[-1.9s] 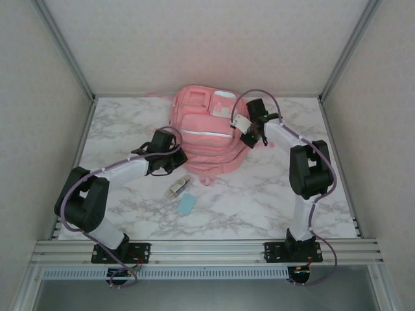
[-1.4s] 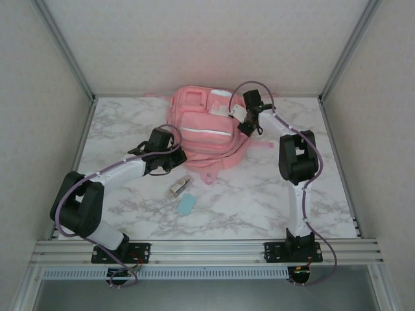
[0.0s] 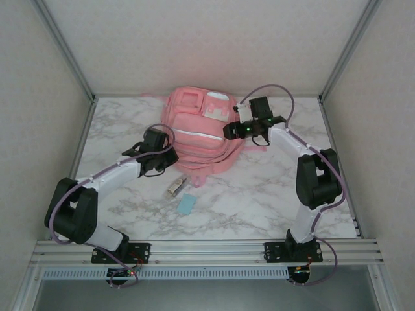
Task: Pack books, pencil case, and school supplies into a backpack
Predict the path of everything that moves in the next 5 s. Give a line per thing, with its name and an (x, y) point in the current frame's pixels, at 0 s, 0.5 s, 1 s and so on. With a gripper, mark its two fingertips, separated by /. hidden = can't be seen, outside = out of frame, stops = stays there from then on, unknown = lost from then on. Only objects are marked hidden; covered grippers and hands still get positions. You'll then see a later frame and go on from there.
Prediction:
pink backpack: (202, 132) (201, 131) (202, 131) (202, 130) (202, 130) (206, 130) (219, 130) (226, 130) (225, 129) stops
robot's left gripper: (176, 153)/(176, 153) (176, 154)/(177, 154) (177, 154)/(177, 154) (177, 151)/(178, 151) (178, 146)/(191, 143) (188, 149)/(202, 147) (198, 129)/(213, 130) (207, 144)/(222, 142) (209, 152)/(223, 149) (213, 148)/(221, 146) (210, 149)/(210, 149)
robot's right gripper: (225, 130)/(236, 128) (217, 134)/(225, 133) (210, 151)/(218, 150) (222, 139)/(232, 139) (218, 135)/(222, 136) (220, 135)/(220, 136) (230, 136)/(231, 137) (226, 140)/(226, 140) (220, 139)/(220, 139) stops

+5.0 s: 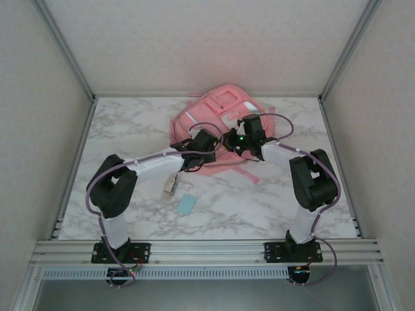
pink backpack: (222, 129) (221, 133) (223, 135) (225, 136) (228, 138) stops
small clear labelled tube: (171, 185) (172, 194) stops
robot's left gripper: (209, 149)/(210, 149) (202, 149)/(202, 150) (221, 149)/(221, 149) (240, 154)/(240, 154) (232, 156)/(232, 156) (206, 153)/(206, 153) (191, 140)/(191, 140) (194, 132)/(194, 132) (168, 114)/(189, 125) (158, 163)/(180, 168) (167, 184)/(188, 189)
robot's right gripper: (219, 140)/(219, 140) (226, 140)/(226, 140) (237, 129)/(244, 135) (243, 142)/(249, 150) (243, 149)/(243, 149) (244, 145)/(245, 145) (243, 145)/(243, 145) (241, 144)/(242, 144) (239, 135)/(257, 139) (248, 135)/(267, 142) (249, 145)/(267, 156)

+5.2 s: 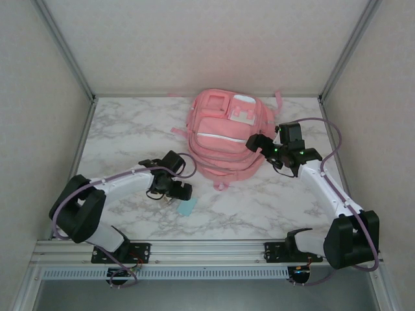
small clear labelled tube: (174, 195) (171, 194) (178, 171) (186, 159) (191, 157) (198, 154) (251, 143) (273, 146) (269, 147) (251, 147) (238, 139)
robot's left gripper: (168, 186)/(188, 192) (168, 187)/(181, 191) (173, 172)/(182, 173) (186, 147)/(194, 144) (190, 150)/(198, 146) (181, 145)/(200, 138) (196, 128)/(217, 138) (219, 136)/(231, 153) (228, 140)/(228, 140) (232, 128)/(232, 129) (237, 127)/(237, 127)
robot's right gripper: (250, 143)/(268, 154) (253, 142)/(271, 152) (235, 147)/(253, 153) (197, 168)/(212, 162) (191, 167)/(198, 164) (196, 165)/(198, 164) (249, 151)/(253, 152) (271, 158)/(274, 159) (266, 159)/(269, 160) (249, 156)/(251, 158) (232, 145)/(234, 147)

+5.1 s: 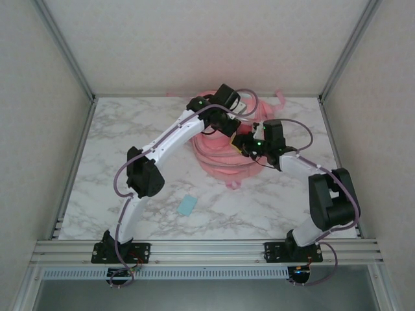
light blue note pad: (187, 205) (187, 205) (187, 205) (187, 205) (187, 205) (187, 205) (187, 205) (187, 205) (189, 206) (194, 207) (196, 207)
robot's left gripper: (237, 125)/(237, 125) (237, 118)/(238, 118) (238, 116)/(238, 117) (243, 120)/(243, 120) (231, 126)/(247, 129) (174, 117)/(196, 115) (146, 135)/(167, 129) (143, 133)/(164, 127) stops
robot's right gripper: (231, 141)/(233, 143) (226, 123)/(228, 127) (227, 124)/(233, 136) (234, 147)/(247, 155) (222, 182)/(238, 185) (187, 203)/(206, 196) (180, 213)/(201, 203) (165, 208)/(185, 197) (179, 207)/(198, 194) (189, 214)/(209, 200) (185, 213)/(206, 204)

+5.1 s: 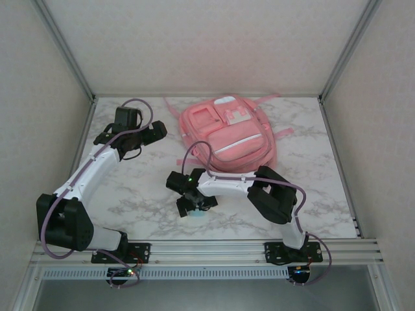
light blue note pad: (196, 207) hidden hidden hidden hidden hidden hidden (244, 141) (249, 143) (248, 146) hidden
robot's left gripper: (142, 133)/(163, 126) (142, 133)/(163, 126) (147, 133)/(168, 127) (195, 141)/(216, 147) (229, 143)/(244, 160) (238, 148)/(238, 148) (235, 138)/(235, 138) (235, 134)/(235, 134) stops
robot's right gripper: (186, 211)/(207, 203) (194, 208)/(204, 205) (199, 183)/(208, 181) (256, 150)/(265, 152) (277, 164)/(285, 168) (272, 161)/(280, 165) (253, 149)/(259, 153) (239, 134)/(248, 141) (248, 133)/(256, 139) (247, 140)/(250, 142) (240, 135)/(244, 138)

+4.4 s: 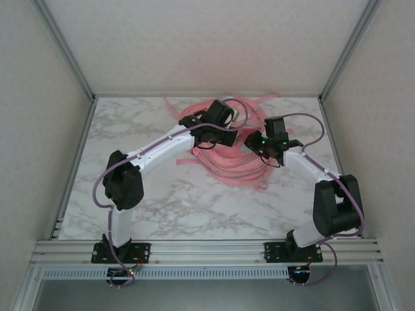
robot's left gripper: (236, 133)/(236, 133) (236, 131)/(236, 131) (231, 128)/(243, 131) (194, 119)/(209, 118) (179, 131)/(194, 127) (178, 135)/(193, 130) (178, 134)/(193, 129) (180, 134)/(195, 130) (180, 134)/(195, 128) (193, 126)/(198, 123) (199, 125)/(199, 125)
robot's right gripper: (248, 140)/(251, 143) (239, 134)/(242, 137) (249, 145)/(258, 149) (218, 161)/(228, 162) (205, 151)/(213, 152) (207, 156)/(213, 157) (210, 159)/(216, 160) (210, 153)/(212, 153) (212, 150)/(212, 150) (217, 149)/(218, 149) (207, 152)/(212, 153)

